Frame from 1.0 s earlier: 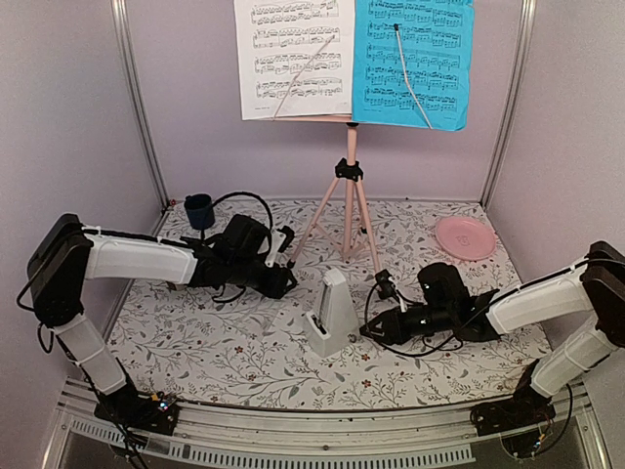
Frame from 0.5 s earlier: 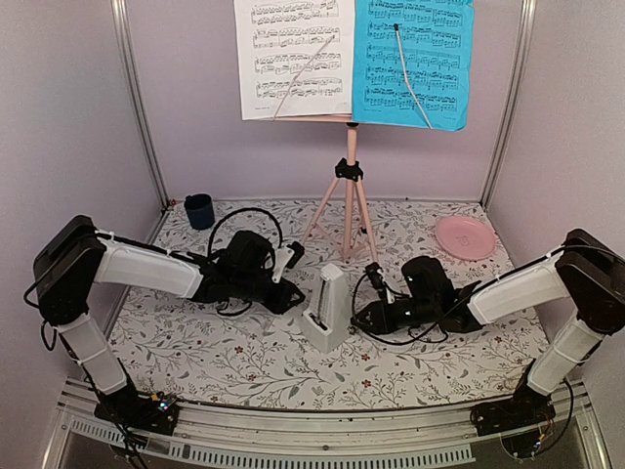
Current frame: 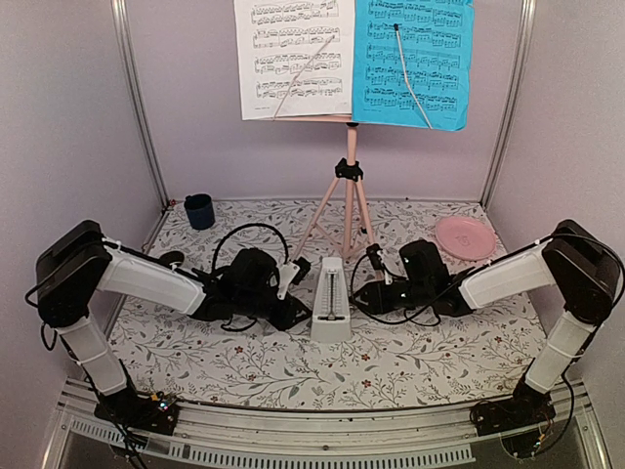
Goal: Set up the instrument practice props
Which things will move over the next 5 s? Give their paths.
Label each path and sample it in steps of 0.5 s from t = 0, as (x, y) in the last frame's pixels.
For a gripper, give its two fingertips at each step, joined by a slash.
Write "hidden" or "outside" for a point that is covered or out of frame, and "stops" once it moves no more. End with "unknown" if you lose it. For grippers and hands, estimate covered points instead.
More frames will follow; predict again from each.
robot's left gripper: (303, 310)/(311, 315) (301, 307)/(309, 312) (300, 293)/(309, 297) (301, 291)/(310, 295) (301, 291)/(310, 295) (301, 290)/(310, 295) (301, 290)/(310, 295) (301, 290)/(311, 295) (301, 290)/(311, 295) (301, 285)/(311, 290) (291, 273)/(301, 278)
robot's right gripper: (351, 299)/(362, 297) (361, 278)/(380, 271) (344, 290)/(366, 280) (331, 281)/(354, 273) (336, 283)/(357, 276) (336, 282)/(356, 276) (343, 283)/(357, 278) (339, 290)/(358, 282) (323, 289)/(349, 277) (348, 284)/(375, 276) (394, 292)/(419, 291)

